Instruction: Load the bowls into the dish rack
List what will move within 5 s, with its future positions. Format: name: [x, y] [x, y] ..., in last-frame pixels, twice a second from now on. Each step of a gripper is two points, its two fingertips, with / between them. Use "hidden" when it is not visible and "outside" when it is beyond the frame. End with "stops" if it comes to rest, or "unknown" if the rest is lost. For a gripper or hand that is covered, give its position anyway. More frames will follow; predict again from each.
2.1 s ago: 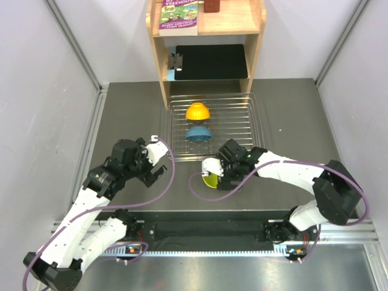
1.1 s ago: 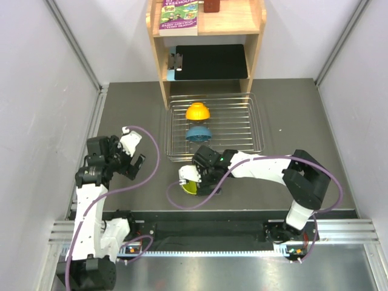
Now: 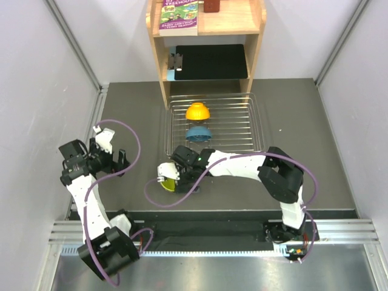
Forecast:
lime green bowl: [173, 178] [159, 175] [153, 173] [152, 171] stops
robot's left gripper: [111, 155]/[130, 163] [113, 155]/[131, 164] [106, 152]/[127, 159] [109, 155]/[129, 163] [120, 162]/[136, 175] [125, 165]/[139, 180] [137, 155]/[149, 170] [138, 151]/[151, 164] [142, 154]/[148, 161] [145, 161]/[147, 163] [146, 161]/[147, 161]
robot's right gripper: [190, 188]/[188, 168] [175, 187]/[176, 167] [166, 186]/[169, 166] [173, 188]/[177, 168] [190, 184]/[191, 163] [219, 182]/[221, 160] [231, 172]/[237, 151] [232, 168]/[240, 148] stops

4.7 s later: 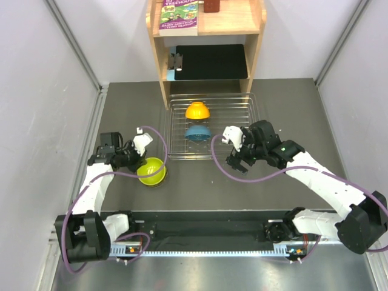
lime green bowl: [151, 171] [151, 168] [155, 161] [175, 156] [186, 152] [189, 150] [191, 149] [191, 149] [192, 149] [195, 144] [209, 132]
robot's left gripper: [146, 161]/[146, 162] [146, 158]/[146, 158] [148, 151]/[149, 152] [171, 136]/[172, 137] [183, 138]/[183, 139] [187, 134]/[187, 135] [188, 135]/[188, 136] [188, 135]/[189, 136] [186, 127]/[193, 141] [175, 118]/[188, 139] [153, 118]/[169, 134]
robot's right gripper: [233, 166]/[241, 146] [233, 166]/[241, 146] [219, 158]/[226, 139] [199, 148]/[202, 140] [199, 149]/[198, 146] [197, 150]/[196, 149] [193, 153]/[192, 154] [193, 154]/[192, 154] [193, 153]/[192, 154] [195, 149]/[196, 149] [208, 135]/[210, 133]

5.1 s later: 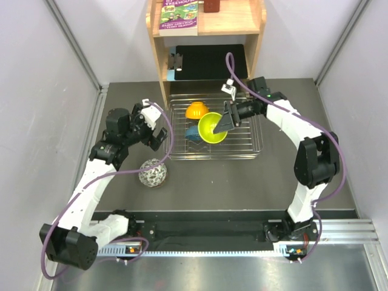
lime green bowl: [213, 128] [230, 124] [243, 118] [242, 117] [240, 119] [238, 118] [236, 120] [235, 121] [235, 122] [237, 122] [239, 119]
robot's left gripper: [151, 119]/[167, 135] [149, 130]/[165, 145] [148, 135]/[163, 151] [142, 142]/[158, 156] [138, 144]/[156, 158] [138, 146]/[156, 159] [138, 147]/[156, 160] [138, 147]/[156, 160] [138, 148]/[156, 160] stops
robot's right gripper: [213, 132]/[216, 130] [229, 129]/[236, 125] [239, 121]/[250, 116] [235, 120]/[246, 113] [240, 123]/[250, 116] [242, 121]/[251, 112] [239, 122]/[249, 112] [234, 126]/[246, 112] [229, 129]/[241, 114] [226, 129]/[239, 114] [231, 125]/[245, 111]

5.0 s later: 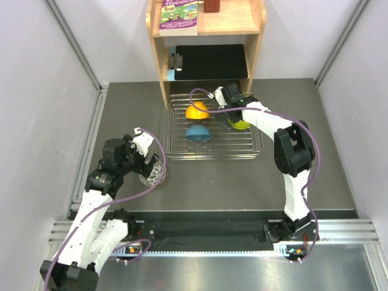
pink bowl with black-and-white floral interior: [153, 173] [153, 173] [153, 173] [153, 173] [153, 173] [154, 174] [154, 173] [151, 169] [147, 163] [153, 153] [167, 152]
robot's left gripper: [137, 150]/[155, 163] [136, 153]/[154, 165] [135, 154]/[153, 166] [135, 157]/[151, 169] [139, 163]/[147, 169] [146, 166]/[147, 168] [145, 163]/[147, 164] [140, 159]/[141, 159] [135, 153]/[136, 154] [141, 144]/[142, 145] [162, 137]/[163, 137]
robot's right gripper: [231, 124]/[245, 110] [229, 119]/[243, 105] [224, 126]/[237, 111] [239, 129]/[255, 112] [247, 140]/[263, 123] [246, 141]/[263, 124] [246, 141]/[263, 124] [246, 141]/[262, 124] [244, 140]/[260, 124] [226, 135]/[238, 118] [208, 139]/[212, 130]

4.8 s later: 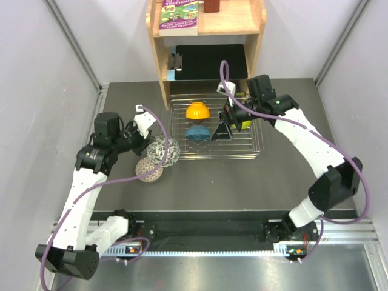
pink bowl with black-and-white floral interior: [163, 151] [177, 155] [190, 158] [194, 158] [194, 156] [195, 156] [195, 156] [195, 156] [195, 156] [198, 152] [211, 134]
robot's left gripper: [154, 139]/[154, 139] [178, 141]/[178, 141] [188, 143]/[188, 143] [190, 143]/[191, 144] [190, 141]/[191, 142] [191, 141]/[191, 141] [191, 140]/[191, 141] [191, 138]/[192, 142] [190, 135]/[194, 145] [186, 133]/[189, 142] [176, 136]/[180, 145]
robot's right gripper: [211, 138]/[217, 127] [204, 140]/[207, 134] [201, 143]/[203, 139] [200, 150]/[201, 146] [198, 155]/[199, 152] [196, 158]/[197, 155] [197, 158]/[197, 157] [197, 158]/[197, 157] [197, 158]/[197, 157] [199, 155]/[200, 153] [212, 134]/[215, 132]

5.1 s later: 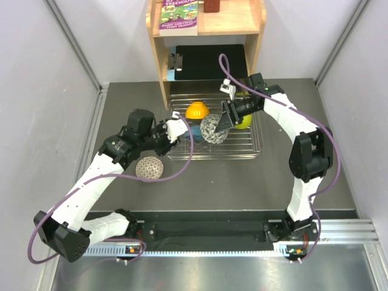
pink bowl with black-and-white floral interior: [214, 129] [228, 128] [240, 125] [247, 123] [245, 126] [242, 127] [240, 129] [238, 132] [237, 134] [238, 138] [238, 141]
robot's left gripper: [172, 137]/[176, 145] [155, 138]/[160, 145] [150, 143]/[154, 148] [146, 145]/[151, 150] [144, 149]/[149, 153] stops
robot's right gripper: [215, 132]/[219, 129] [226, 130]/[234, 126] [236, 128]/[246, 123] [244, 125]/[256, 120] [241, 130]/[253, 124] [239, 130]/[250, 122] [239, 132]/[246, 123] [237, 134]/[244, 124] [236, 135]/[243, 125] [233, 144]/[242, 129] [231, 148]/[241, 131]

